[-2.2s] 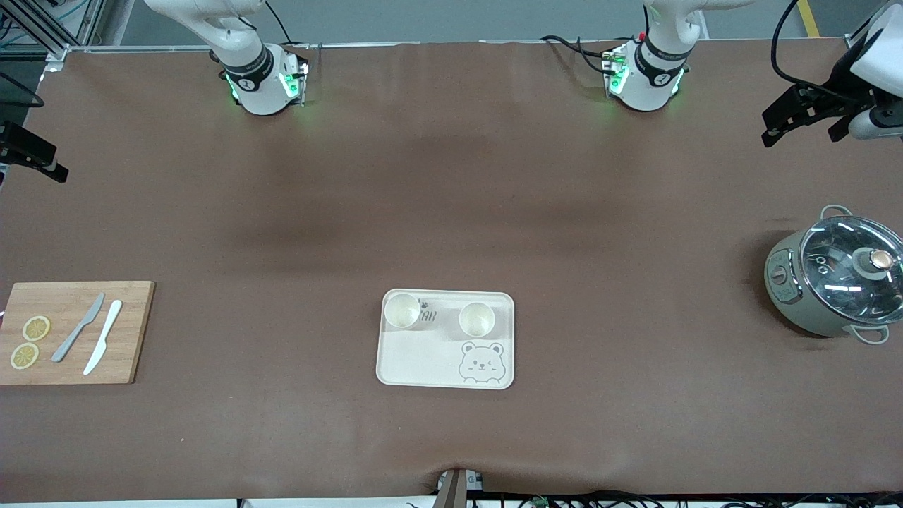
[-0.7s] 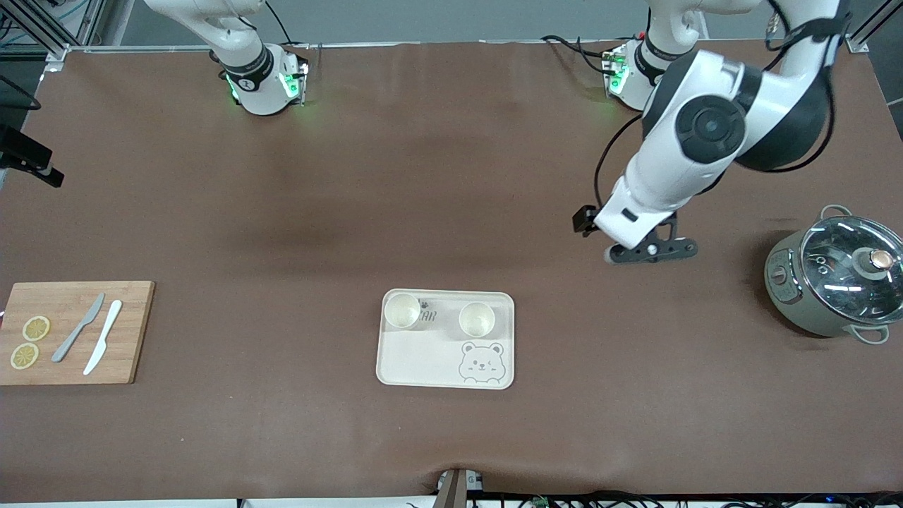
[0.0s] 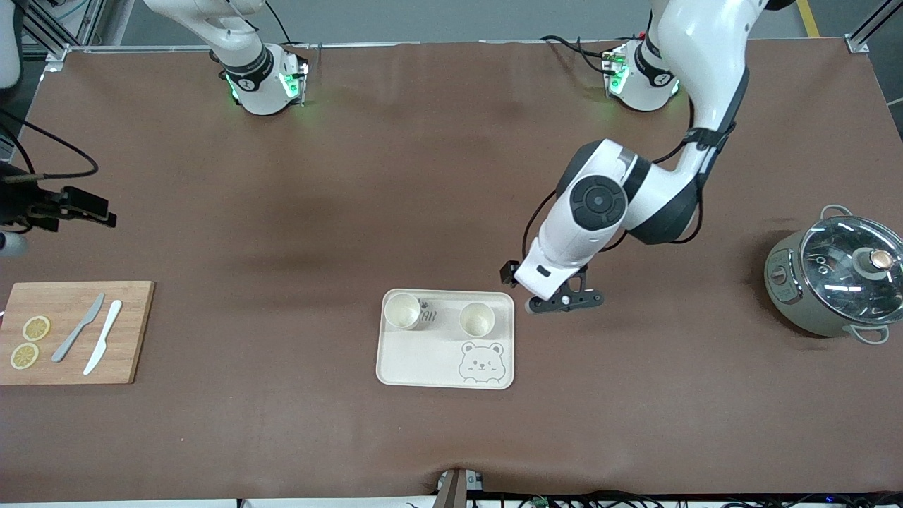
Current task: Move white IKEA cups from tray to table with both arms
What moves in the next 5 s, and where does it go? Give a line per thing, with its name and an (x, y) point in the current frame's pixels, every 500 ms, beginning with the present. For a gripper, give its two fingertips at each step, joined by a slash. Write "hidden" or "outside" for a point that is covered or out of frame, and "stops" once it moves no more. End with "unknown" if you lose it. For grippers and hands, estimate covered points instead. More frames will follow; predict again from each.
white cup: (404, 310) (404, 310) (404, 310) (404, 310) (404, 310) (404, 310) (404, 310) (404, 310) (404, 310) (341, 302) (280, 288)
white cup: (477, 319) (477, 319) (476, 323) (476, 324) (477, 323) (499, 317) (575, 299) (664, 277) (686, 282) (680, 281) (676, 281)
robot's left gripper: (512, 283)/(555, 279) (486, 304)/(521, 300) (485, 314)/(507, 312) (485, 323)/(503, 322) (490, 324)/(496, 324) (505, 323)/(506, 323) (588, 295)/(590, 295) (679, 275)/(681, 274) (700, 280)/(701, 280) (687, 282)/(690, 281) (689, 287)/(718, 281)
robot's right gripper: (60, 227)/(113, 222) (88, 238)/(141, 232) (151, 260)/(198, 260) (224, 271)/(265, 280) (305, 284)/(344, 299) (346, 285)/(381, 303) (376, 286)/(399, 298) (386, 295)/(397, 300) (391, 300)/(392, 301) (339, 300)/(340, 300) (261, 286)/(262, 286)

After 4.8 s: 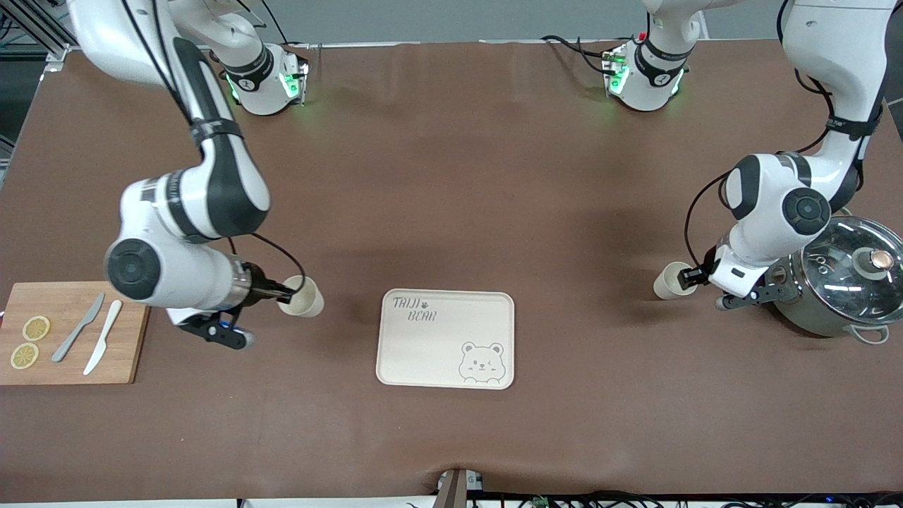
white cup: (301, 296) (246, 275) (204, 261) (190, 262) stops
robot's left gripper: (684, 287)/(702, 283) (725, 276)/(769, 273) (779, 259)/(832, 256) (809, 235)/(869, 232) (817, 230)/(880, 226) (814, 212)/(873, 209) (803, 206)/(862, 204) (799, 205)/(859, 203) (799, 206)/(858, 203) (795, 207)/(855, 205) (793, 214)/(852, 212)
robot's right gripper: (285, 290)/(286, 290) (225, 271)/(226, 272) (181, 260)/(182, 260) (168, 261)/(169, 261) (166, 263)/(169, 263) (130, 277)/(161, 272) (49, 292)/(101, 281) (9, 259)/(71, 245) outside/(54, 172) (10, 153)/(74, 142) (13, 157)/(77, 147)

